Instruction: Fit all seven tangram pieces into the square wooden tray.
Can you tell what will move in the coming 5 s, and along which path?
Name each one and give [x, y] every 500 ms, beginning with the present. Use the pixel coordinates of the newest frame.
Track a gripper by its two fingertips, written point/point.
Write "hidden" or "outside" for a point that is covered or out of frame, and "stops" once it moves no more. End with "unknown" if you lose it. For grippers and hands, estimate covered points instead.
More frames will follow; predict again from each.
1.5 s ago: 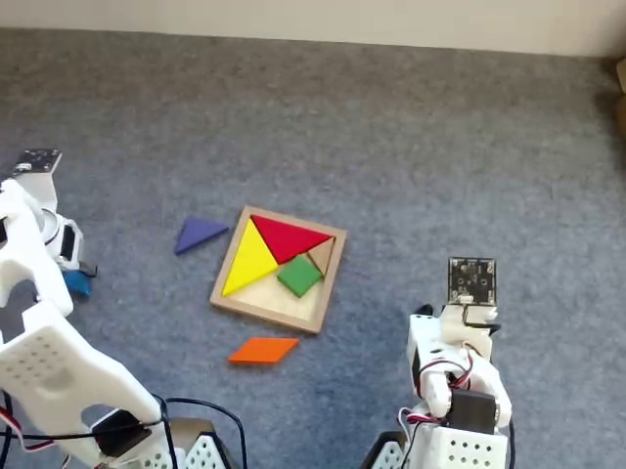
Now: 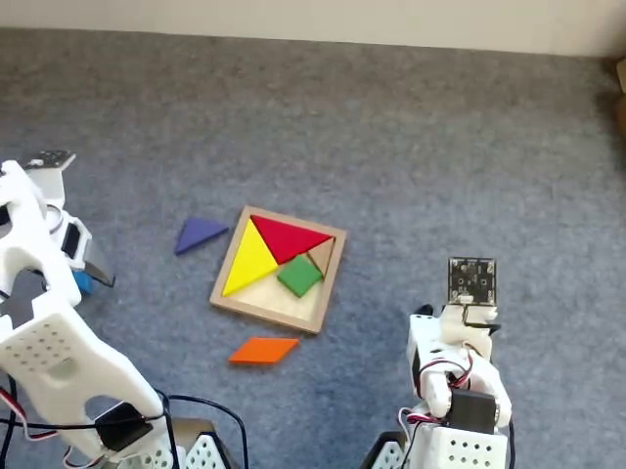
small blue triangle: [79, 280] hidden hidden hidden hidden hidden hidden hidden hidden hidden [285, 256]
left gripper: [66, 280]/[112, 283] [67, 279]/[103, 281] [68, 278]/[94, 278] [83, 275]/[101, 274] [154, 265]/[172, 264] [224, 256]/[242, 255] [254, 258]/[270, 252] [273, 263]/[295, 252] [273, 262]/[324, 236] [270, 251]/[333, 205] [274, 246]/[338, 195]

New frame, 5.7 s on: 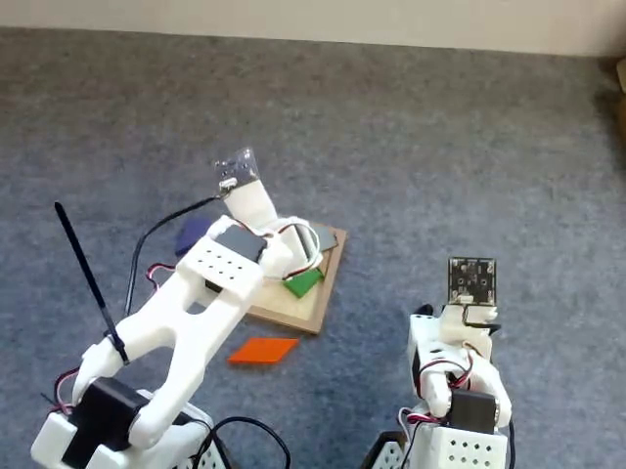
small blue triangle: hidden hidden hidden hidden [282, 270] [276, 292] [276, 292] hidden hidden [275, 290] [275, 292]
left gripper: [276, 272]/[336, 240] [278, 259]/[344, 213] [280, 260]/[347, 217] [278, 262]/[344, 221] [280, 257]/[347, 211] [281, 279]/[351, 243] [285, 290]/[359, 251] [290, 290]/[362, 256] [291, 270]/[362, 233] [276, 262]/[340, 224] [265, 276]/[320, 244]

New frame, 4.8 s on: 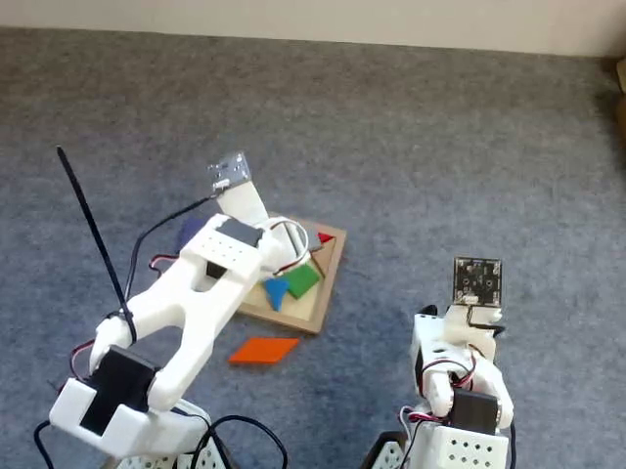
small blue triangle: [275, 290] [276, 294] [278, 295] [283, 299] [287, 301] [287, 301] [286, 300] [282, 298] [282, 297] [282, 291] [283, 289]
left gripper: [267, 274]/[321, 242] [262, 278]/[320, 247] [265, 287]/[324, 255] [271, 296]/[331, 265] [277, 300]/[341, 268] [283, 296]/[356, 260] [282, 297]/[353, 264] [274, 290]/[339, 256] [273, 303]/[335, 271] [271, 294]/[332, 257] [270, 286]/[330, 250]

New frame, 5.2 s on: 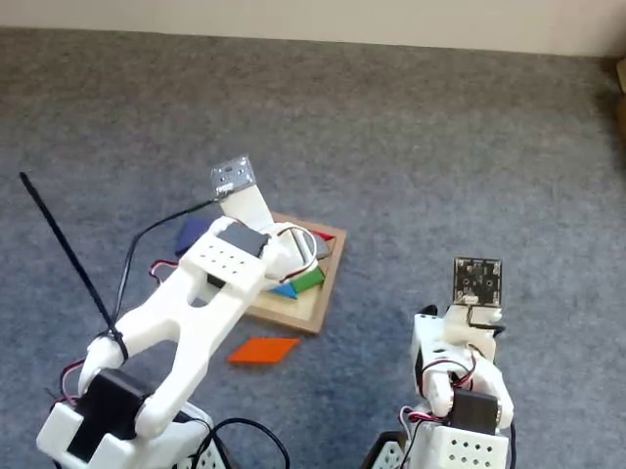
small blue triangle: [283, 289] hidden [279, 278] stops
orange parallelogram: [263, 350] [263, 350] [263, 350] [263, 350] [263, 350] [263, 350] [269, 348] [262, 342] [246, 323] [248, 310] [255, 300]
left gripper: [270, 283]/[330, 248] [268, 292]/[325, 259] [266, 287]/[325, 252] [261, 299]/[311, 283] [256, 316]/[294, 324] [251, 332]/[277, 365] [257, 337]/[269, 369] [250, 330]/[260, 357] [238, 311]/[238, 338] [238, 297]/[235, 325] [242, 284]/[238, 313]

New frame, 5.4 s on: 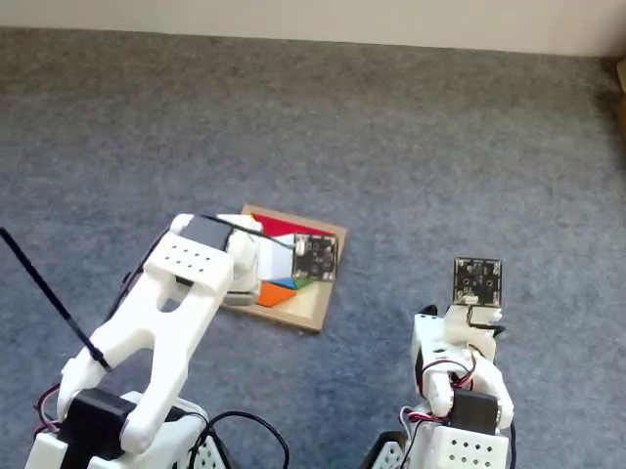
left gripper: [245, 275]/[241, 304] [203, 250]/[219, 275] [166, 227]/[185, 248] [172, 222]/[192, 246] [177, 217]/[198, 244] [182, 220]/[199, 248] [182, 219]/[206, 248] [182, 215]/[210, 237] [181, 214]/[210, 236] [179, 209]/[206, 232] [180, 213]/[202, 241]

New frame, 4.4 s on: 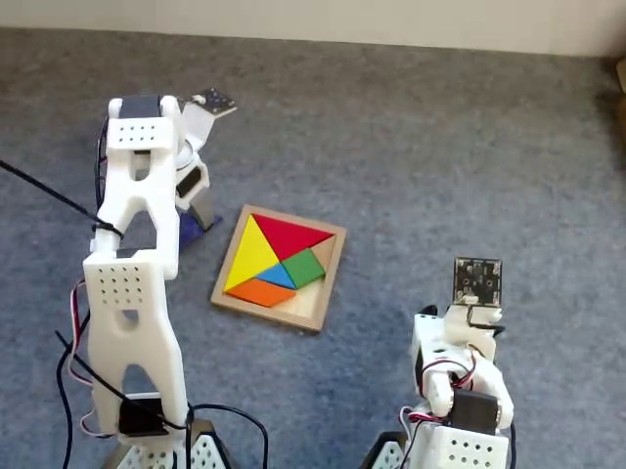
purple triangle: [190, 228] [190, 226] [190, 225] hidden hidden hidden hidden [292, 281] hidden hidden [296, 279]
left gripper: [179, 208]/[207, 230] [180, 212]/[203, 239] [185, 215]/[204, 244] [197, 216]/[214, 242] [210, 217]/[223, 239] [228, 225]/[240, 245] [256, 244]/[268, 265] [284, 263]/[297, 284] [295, 272]/[309, 295] [283, 262]/[298, 285] [264, 245]/[280, 267]

